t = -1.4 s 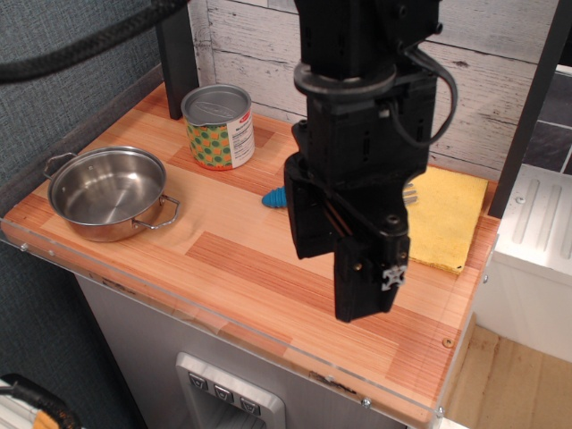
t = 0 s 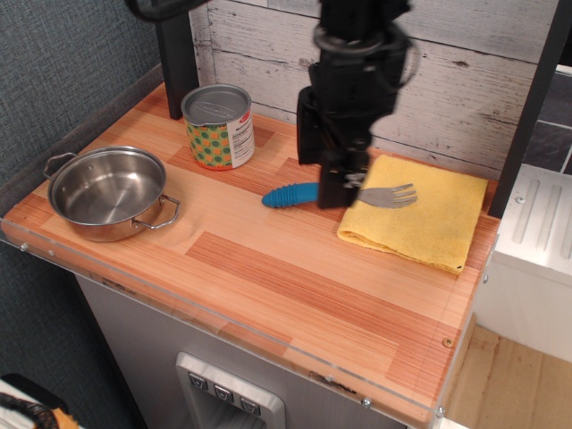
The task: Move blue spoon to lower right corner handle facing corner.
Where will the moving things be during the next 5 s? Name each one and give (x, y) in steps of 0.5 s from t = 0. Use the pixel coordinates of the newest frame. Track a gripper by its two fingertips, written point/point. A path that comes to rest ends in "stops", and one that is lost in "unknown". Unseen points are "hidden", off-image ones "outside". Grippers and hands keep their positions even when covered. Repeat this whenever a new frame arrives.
blue-handled fork: (339, 196) (339, 196) (339, 196) (339, 196) (339, 195) (332, 189) (337, 216) (343, 242) (356, 275) (356, 286) (360, 297)
black robot gripper: (334, 207)/(313, 164) (329, 211)/(314, 172) (323, 216)/(315, 181) (320, 218)/(317, 191) (324, 213)/(322, 201) (317, 207)/(313, 196) (332, 236)/(317, 222) (346, 265)/(320, 248) (367, 303)/(333, 288) (372, 313)/(335, 299) (382, 322)/(343, 307)

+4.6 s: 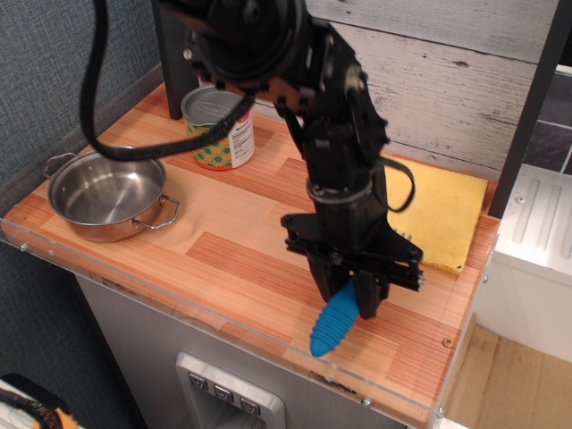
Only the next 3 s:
blue-handled fork: (356, 289) (362, 299) (374, 311) (381, 321) (373, 327) (366, 334) (366, 338)
black robot gripper: (373, 315)/(335, 301) (384, 323)/(346, 310) (399, 328)/(358, 322) (411, 335)/(368, 336) (417, 351)/(369, 356) (426, 366)/(367, 373) (437, 373)/(360, 377)

